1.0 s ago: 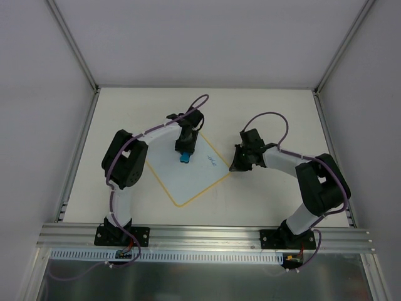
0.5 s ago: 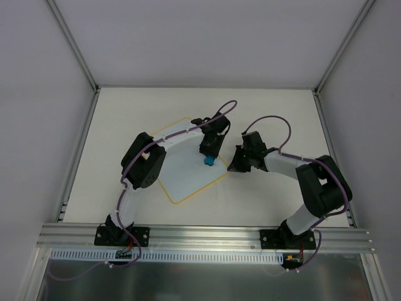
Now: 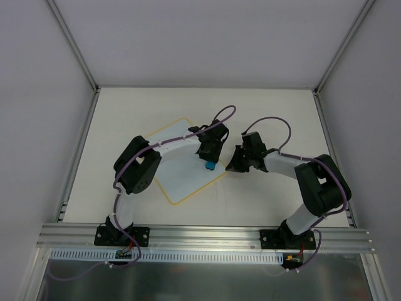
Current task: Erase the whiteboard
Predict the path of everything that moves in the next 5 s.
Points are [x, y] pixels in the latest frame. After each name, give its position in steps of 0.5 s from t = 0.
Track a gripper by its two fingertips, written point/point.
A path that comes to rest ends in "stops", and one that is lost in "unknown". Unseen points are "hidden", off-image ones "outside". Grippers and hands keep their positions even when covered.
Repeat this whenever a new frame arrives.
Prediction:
blue eraser: [211, 163] [185, 154] [200, 165] [210, 164] [208, 159] [170, 146] [127, 140] [112, 138] stops
robot's left gripper: [209, 161]/[213, 162] [183, 152]/[188, 153] [201, 166]/[206, 168] [209, 162]/[214, 163] [205, 157]/[210, 158] [167, 142]/[172, 142] [117, 135]/[121, 133] [109, 137]/[114, 135] [102, 139]/[119, 130] [70, 117]/[97, 107] [67, 149]/[99, 144]
robot's right gripper: [227, 169]/[227, 169] [226, 168]/[226, 168] [226, 168]/[226, 168] [227, 168]/[227, 168] [227, 167]/[227, 167] [227, 167]/[227, 167] [229, 164]/[246, 168] [245, 154]/[266, 155] [261, 151]/[284, 153] [307, 121]/[339, 123] [332, 139]/[369, 141]

